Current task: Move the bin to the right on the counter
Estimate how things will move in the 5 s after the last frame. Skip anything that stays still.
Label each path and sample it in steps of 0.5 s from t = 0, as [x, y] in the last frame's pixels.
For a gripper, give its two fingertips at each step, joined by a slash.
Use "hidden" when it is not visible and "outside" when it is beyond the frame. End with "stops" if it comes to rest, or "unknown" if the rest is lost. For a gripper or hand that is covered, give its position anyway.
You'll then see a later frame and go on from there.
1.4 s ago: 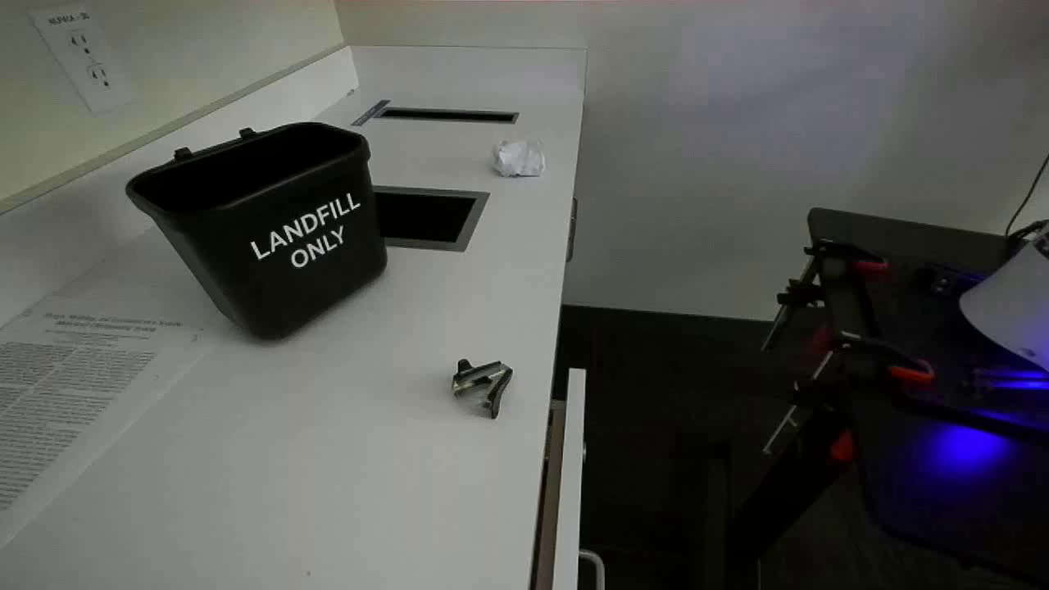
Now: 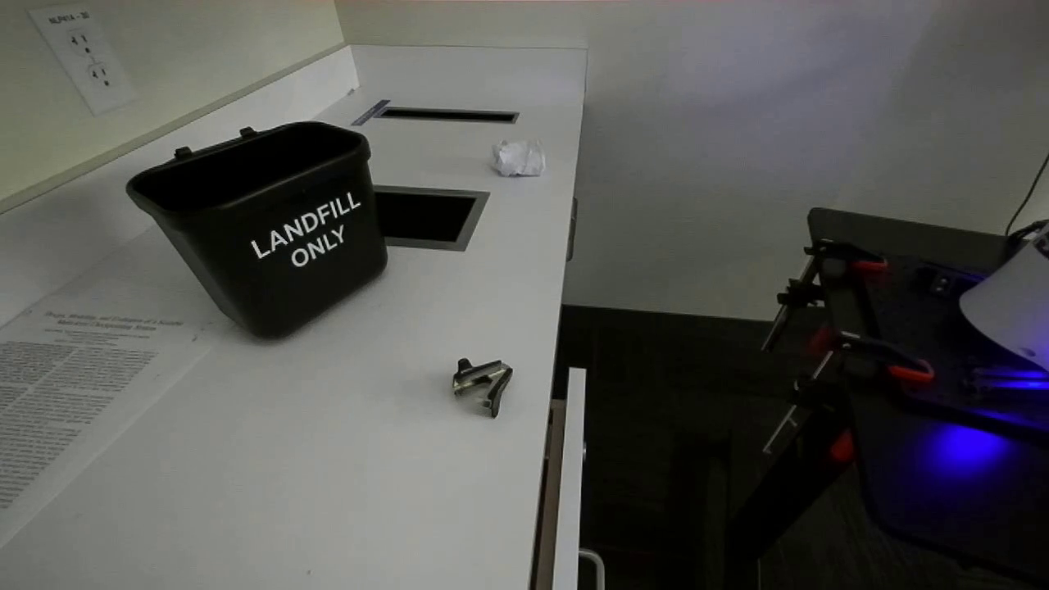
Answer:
black landfill bin: [264, 225] [264, 225] [264, 225] [264, 225] [264, 225] [264, 225] [264, 225] [264, 225] [264, 232] [281, 198] [335, 128]
gripper: outside outside outside [455, 50]/[413, 33] [439, 52]/[395, 37] [382, 96]/[327, 97] [367, 133]/[312, 144] [349, 153]/[317, 162] [329, 162]/[324, 163] [335, 143]/[331, 144] [391, 65]/[387, 65]

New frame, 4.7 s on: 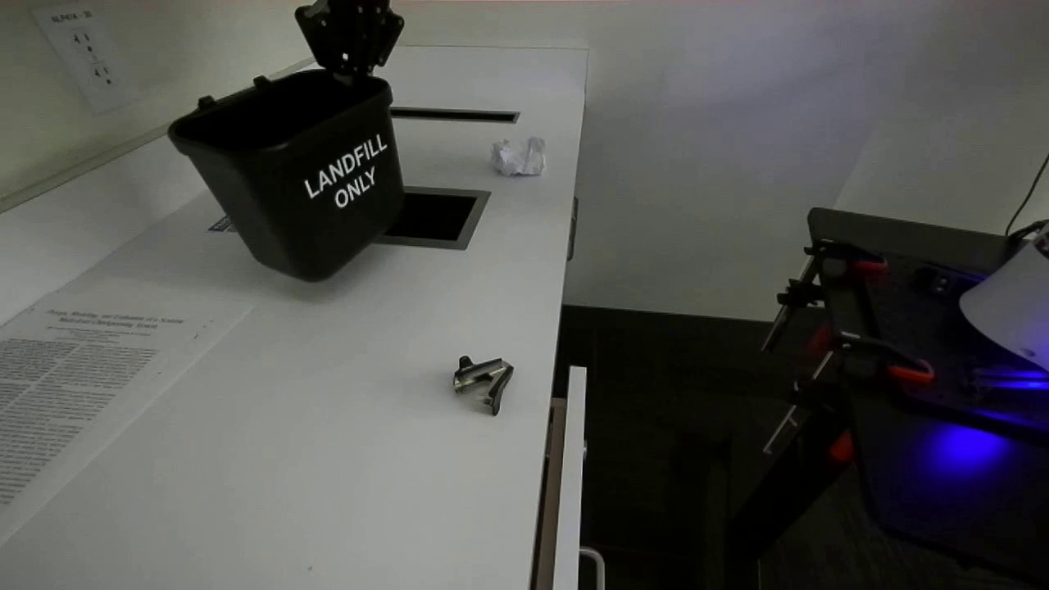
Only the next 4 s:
black landfill bin: [293, 169] [367, 96] [396, 91] [416, 91] [449, 63] [448, 75] [445, 84] stops
gripper: [353, 105]/[350, 106] [428, 39]/[424, 39] [449, 39]/[445, 40] [470, 40]/[466, 41] [503, 19]/[500, 19] [498, 47]/[494, 47] [495, 57]/[491, 56] [500, 56]/[484, 54] [510, 43]/[468, 37]

